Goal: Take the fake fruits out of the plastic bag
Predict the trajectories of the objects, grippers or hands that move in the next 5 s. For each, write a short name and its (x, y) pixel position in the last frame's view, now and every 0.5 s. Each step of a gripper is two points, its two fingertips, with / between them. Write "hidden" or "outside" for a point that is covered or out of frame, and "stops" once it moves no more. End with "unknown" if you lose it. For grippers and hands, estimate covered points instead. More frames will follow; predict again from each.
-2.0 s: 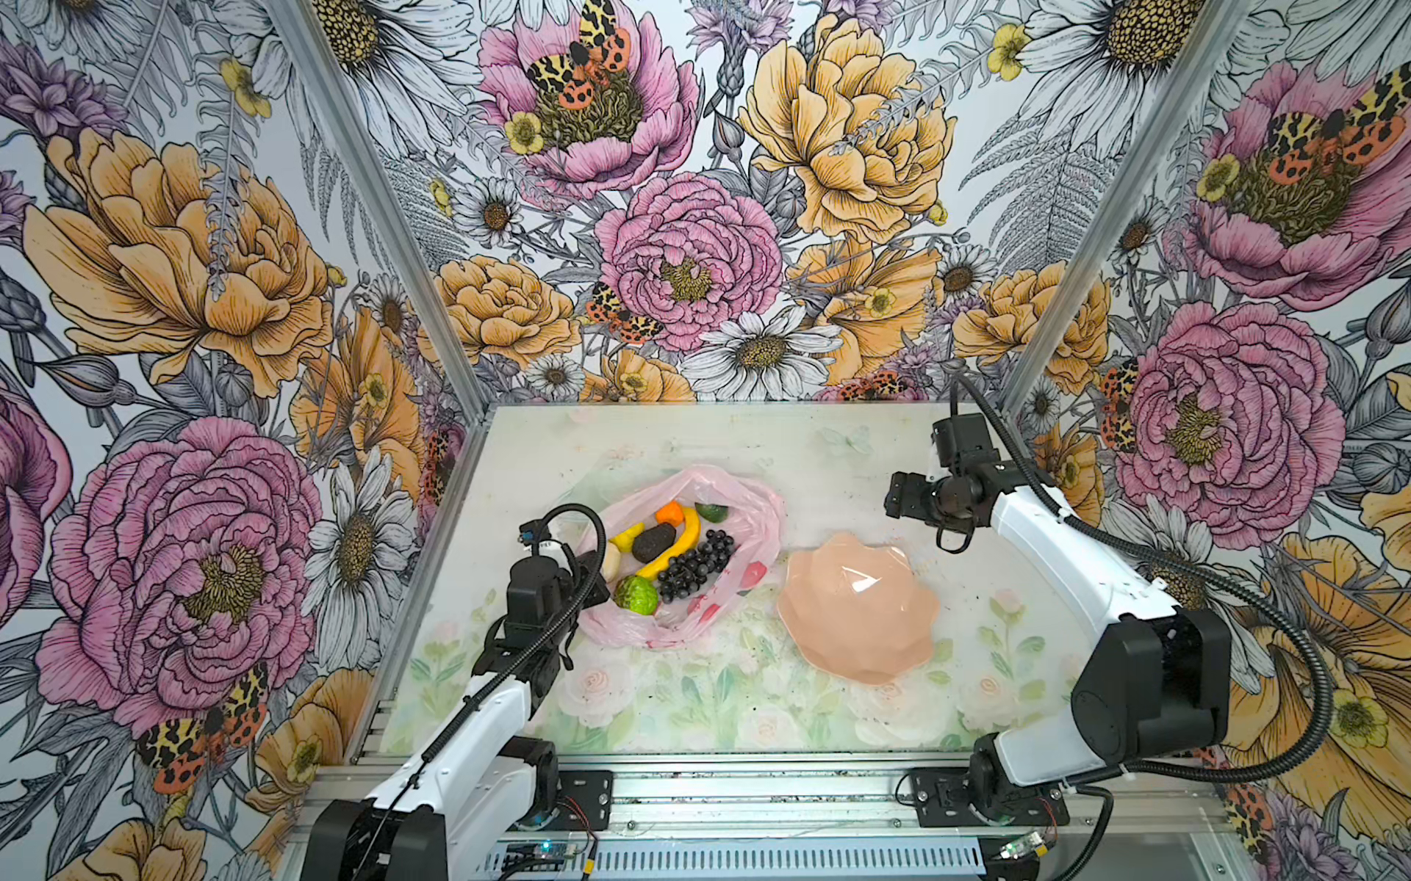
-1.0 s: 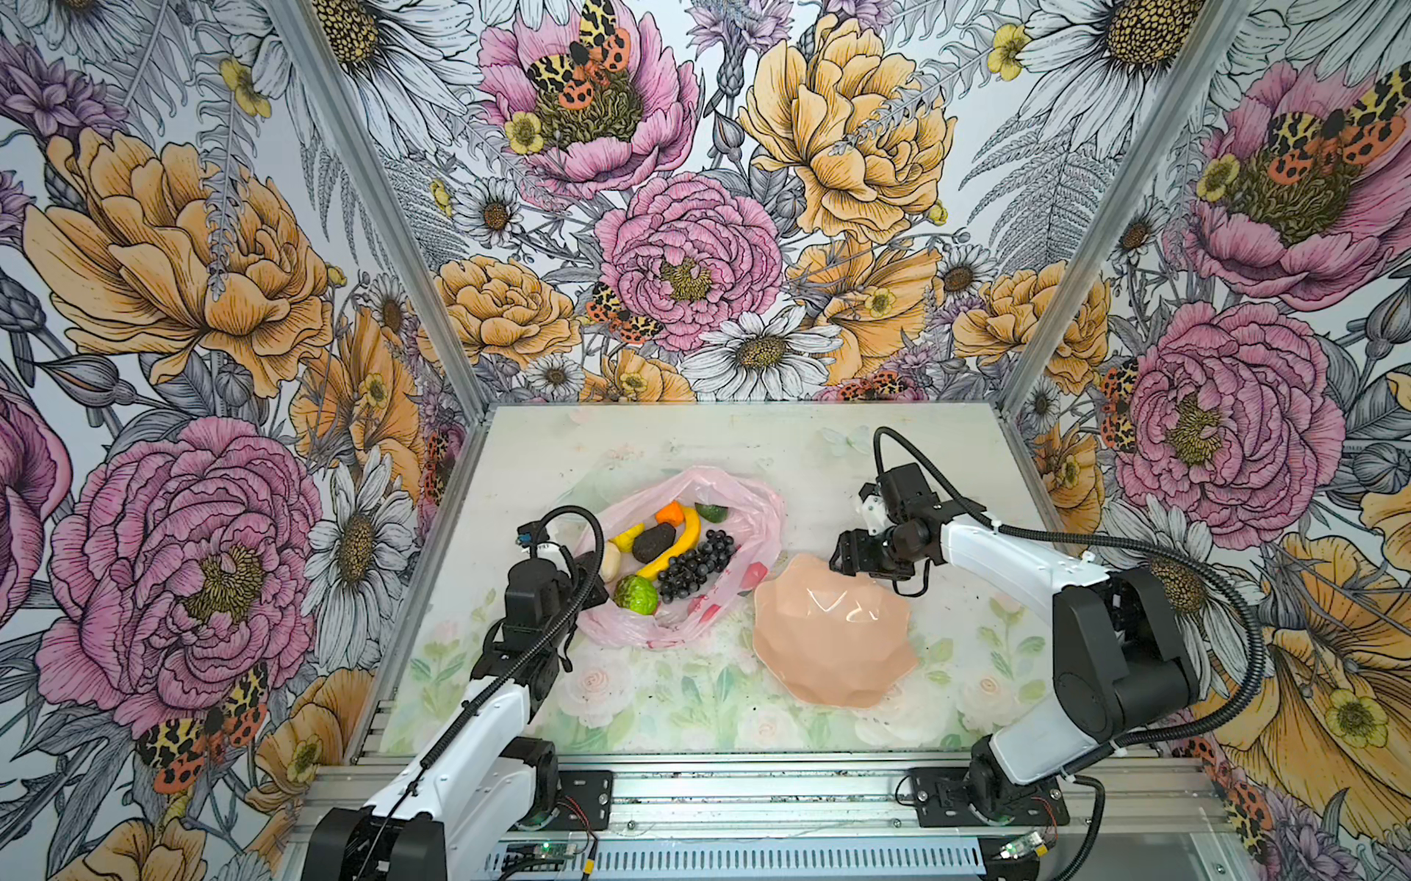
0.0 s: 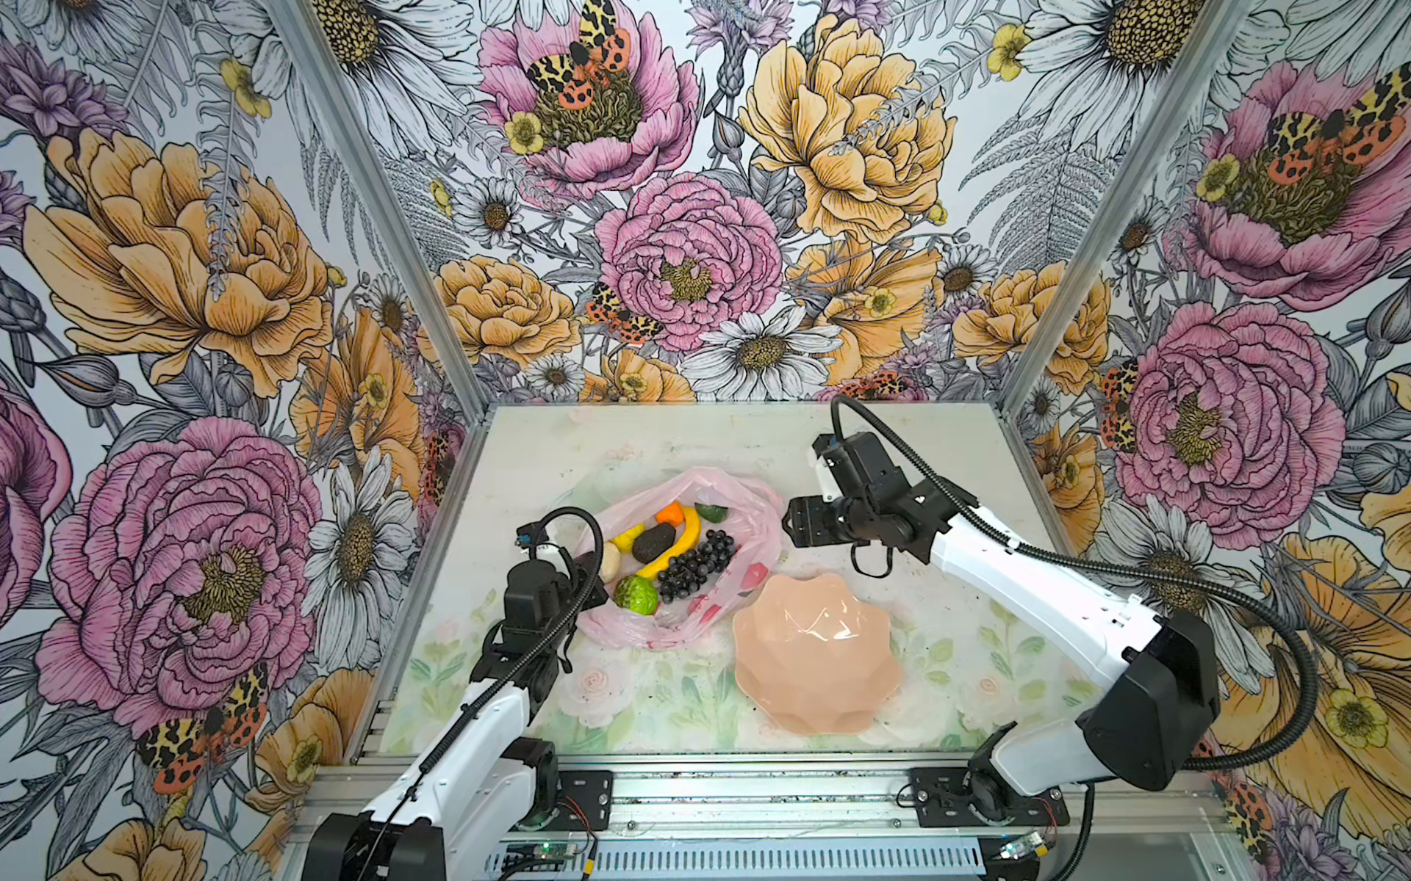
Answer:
robot's right gripper: (784, 525)/(824, 521) (687, 537)/(716, 528) (687, 525)/(714, 518) (707, 504)/(733, 500) (697, 501)/(725, 496) (692, 507)/(721, 501) (693, 505)/(716, 500) (695, 520)/(718, 513) (722, 547)/(745, 538) (774, 600)/(798, 591) (810, 654)/(833, 642)

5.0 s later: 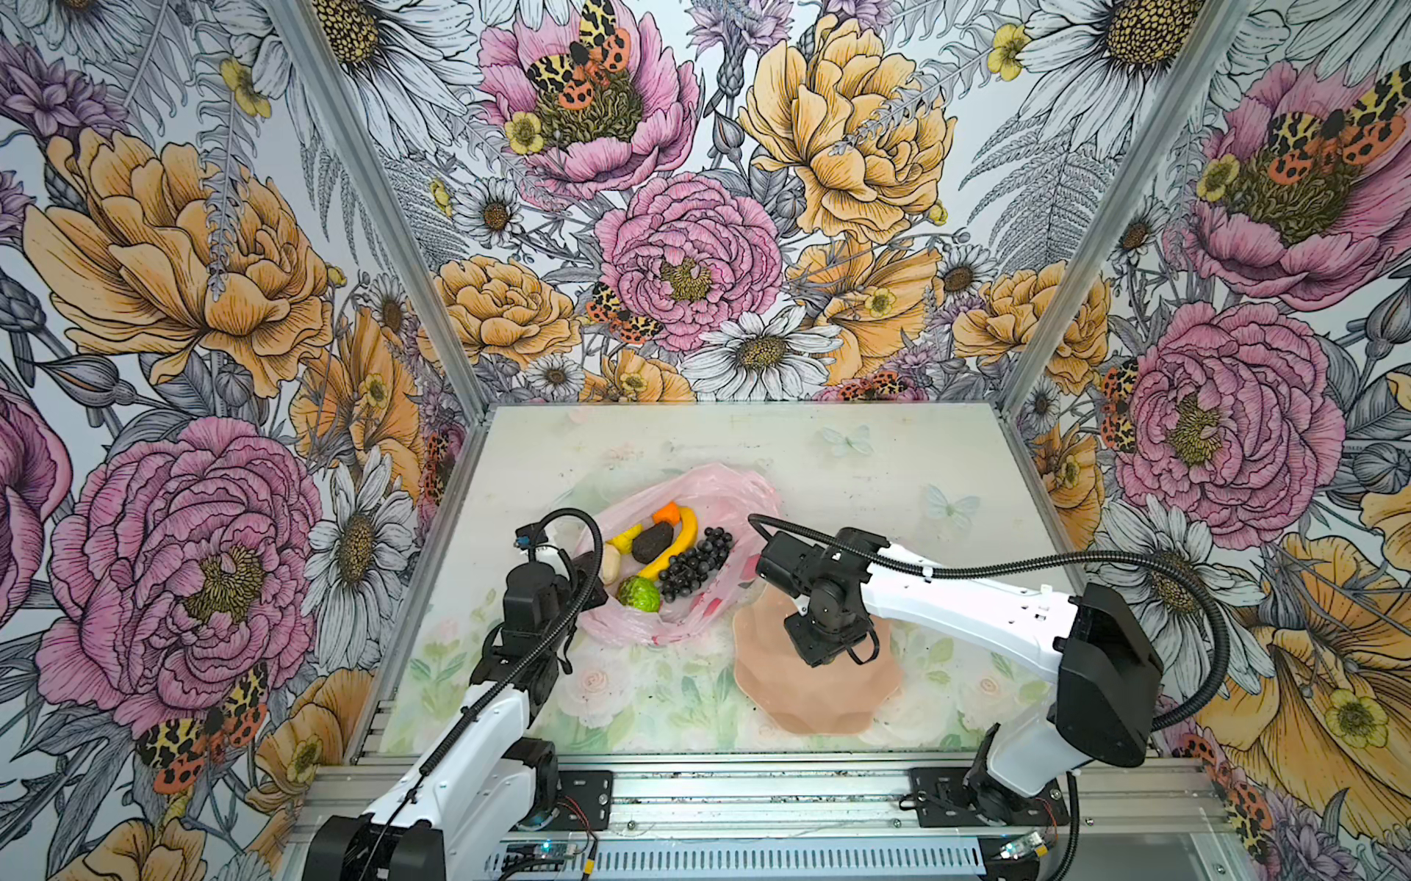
robot's right gripper: (810, 654)/(833, 642) (832, 682)/(855, 668) (822, 679)/(850, 657) (813, 669)/(843, 646) (801, 655)/(832, 633) (720, 588)/(755, 575) (637, 571)/(680, 569) (626, 580)/(668, 585) (623, 587)/(662, 594) stops

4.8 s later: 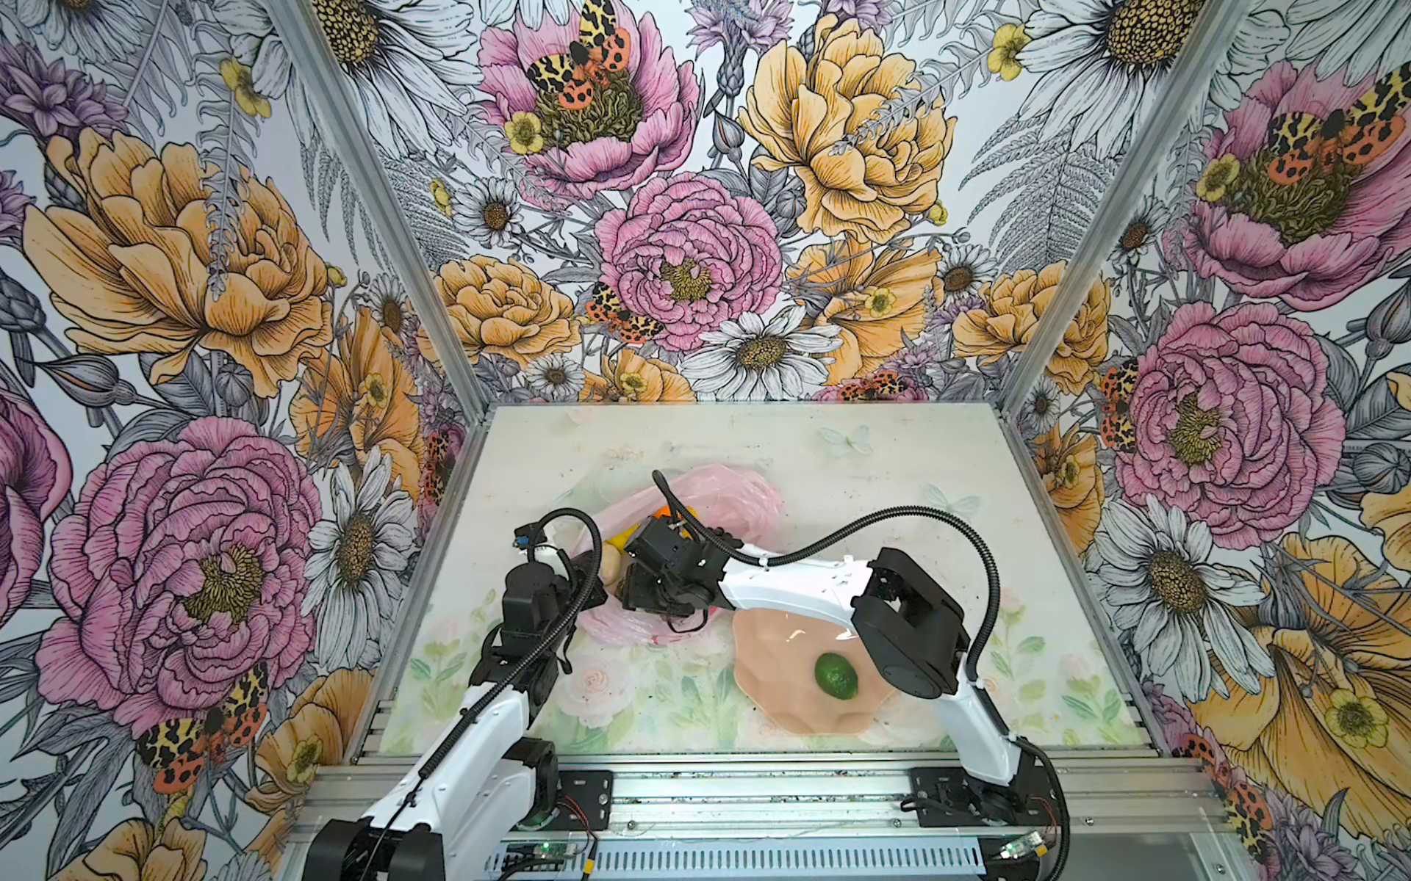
robot's right gripper: (624, 594)/(657, 599) (631, 585)/(663, 587) (640, 568)/(673, 565) (692, 553)/(725, 544) (773, 583)/(806, 571) (795, 615)/(826, 603) (796, 629)/(826, 616) (798, 640)/(826, 625) (782, 646)/(817, 626) (768, 652)/(808, 629) (762, 663)/(795, 643)

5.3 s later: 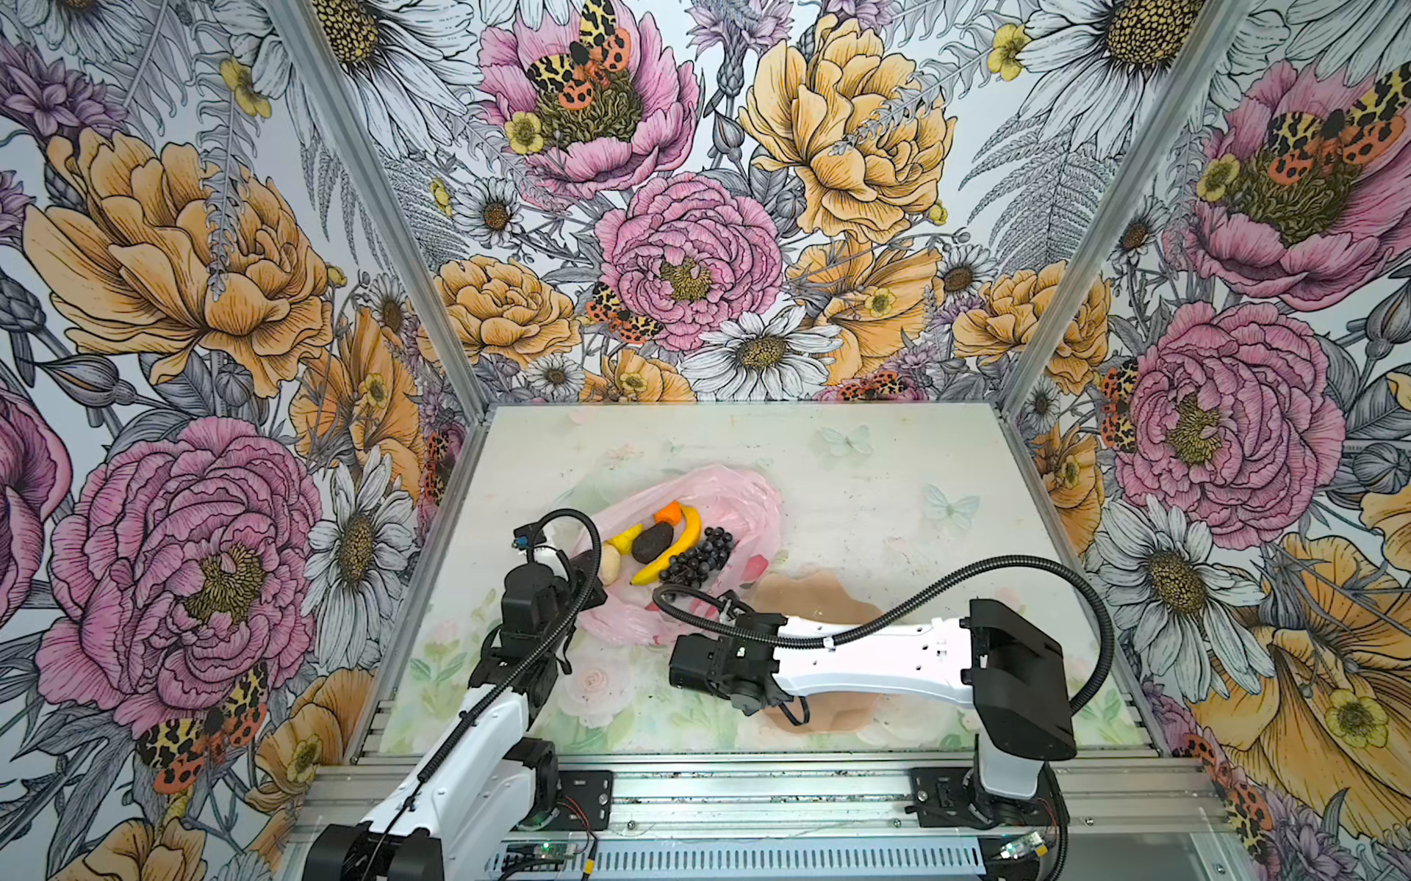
robot's right gripper: (759, 674)/(791, 655) (758, 664)/(791, 646) (713, 584)/(753, 571) (654, 539)/(691, 534) (649, 526)/(682, 526) (644, 529)/(677, 532) (635, 532)/(671, 536) (631, 533)/(667, 538) (635, 533)/(661, 536) stops

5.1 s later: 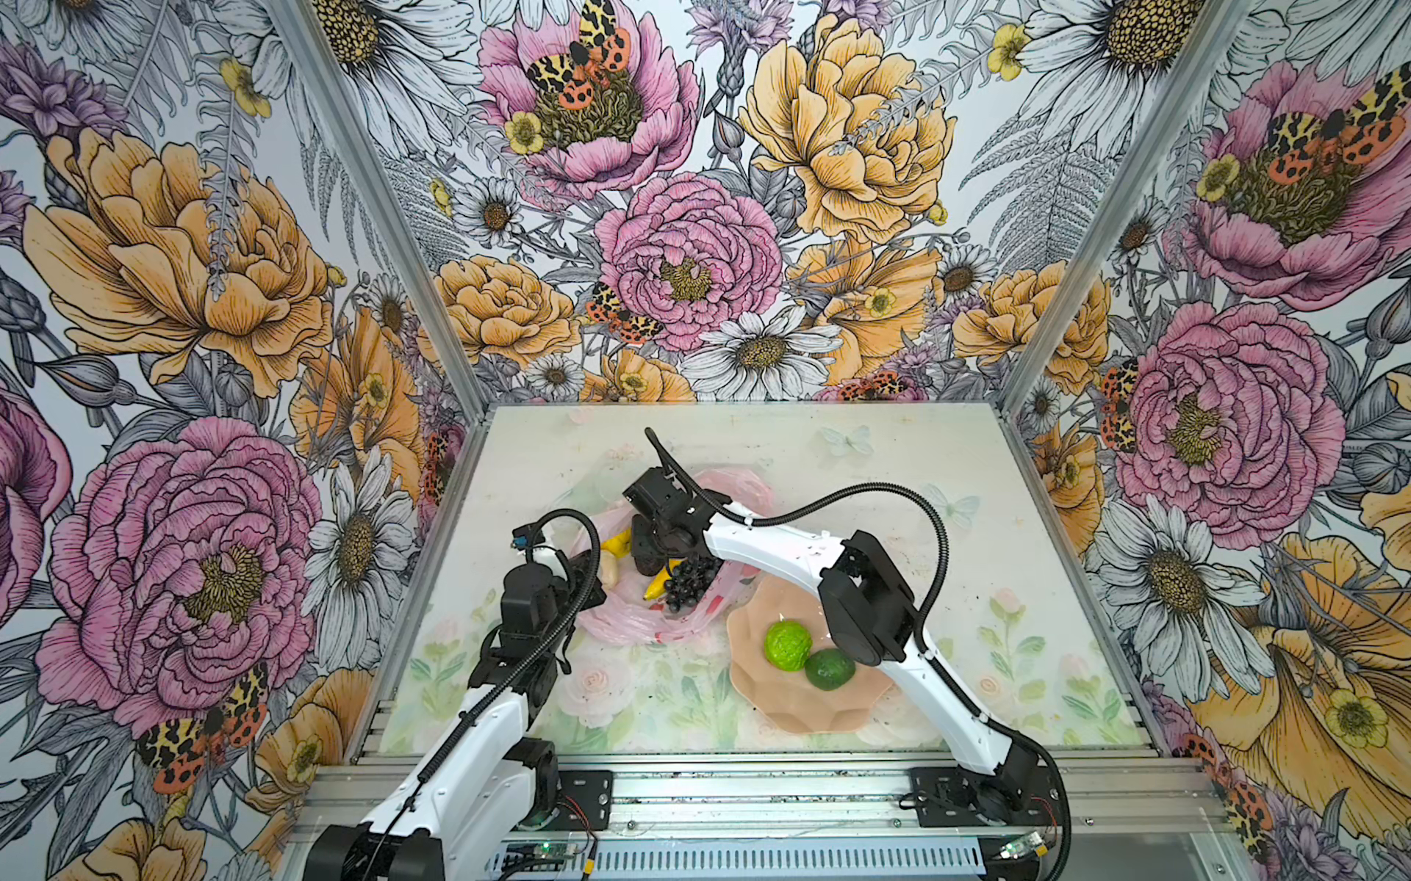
dark brown avocado: (648, 553) (648, 546) (690, 551) (780, 581) (808, 605) (820, 614) (819, 617) stops
robot's right gripper: (634, 541)/(658, 542) (633, 534)/(657, 534) (677, 546)/(703, 543) (763, 568)/(789, 565) (798, 593)/(823, 587) (807, 602)/(831, 590) (806, 607)/(828, 594) (805, 608)/(827, 596) (801, 611)/(831, 597) (800, 605)/(829, 592) (720, 555)/(753, 548)

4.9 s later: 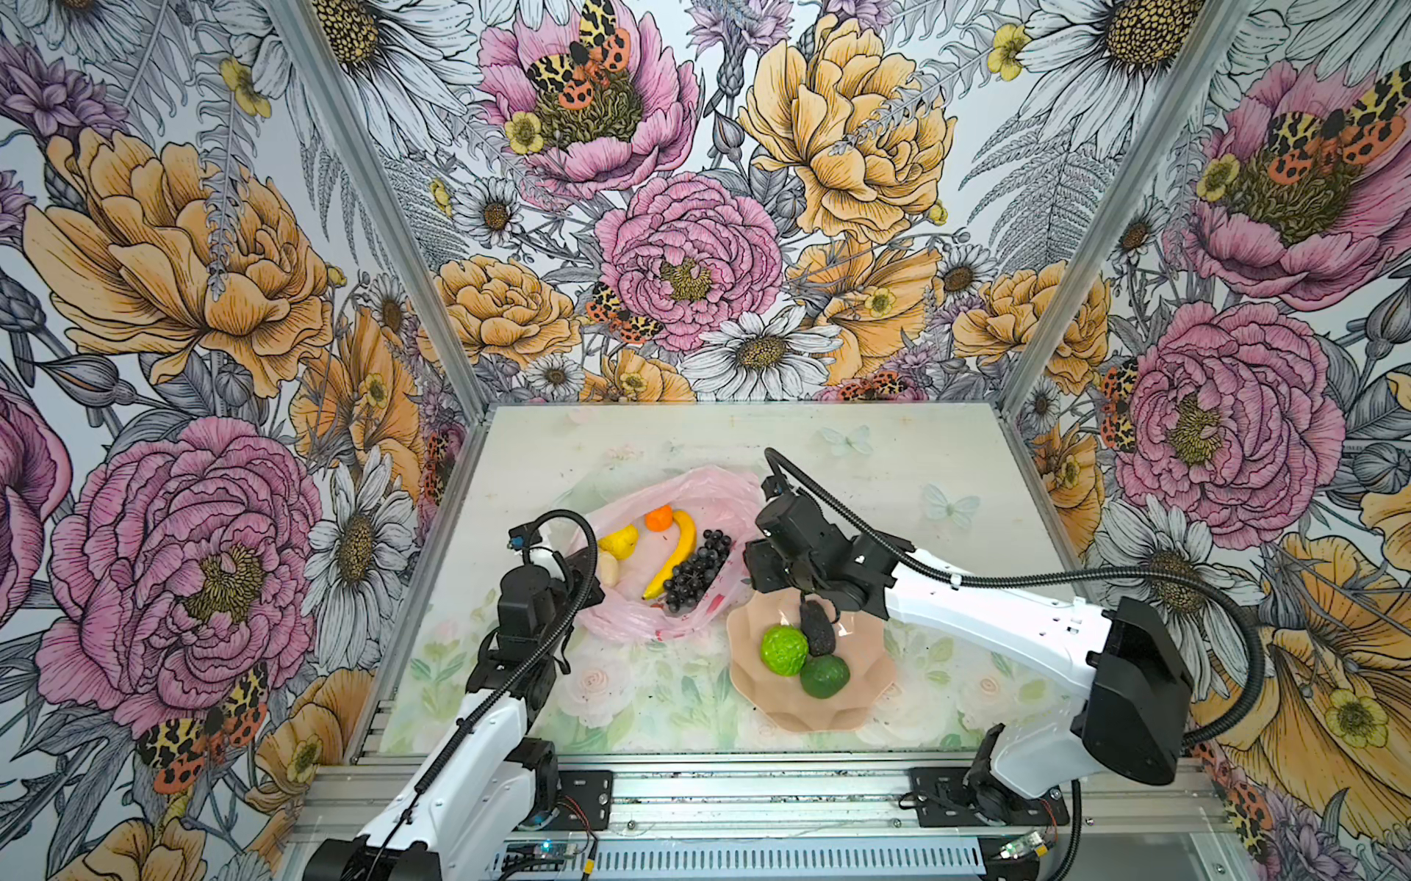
small yellow pear: (620, 542) (620, 546) (617, 548) (613, 546) (606, 542) (606, 540) (610, 541) (624, 543) (650, 545) (675, 546) hidden
robot's right gripper: (744, 557)/(777, 550) (662, 554)/(694, 549) (618, 556)/(651, 552) (614, 549)/(644, 550) (601, 532)/(633, 538) (592, 531)/(626, 539) (598, 532)/(624, 539) (616, 538)/(644, 541) (638, 539)/(667, 538) (694, 560)/(726, 553) (755, 597)/(788, 584)

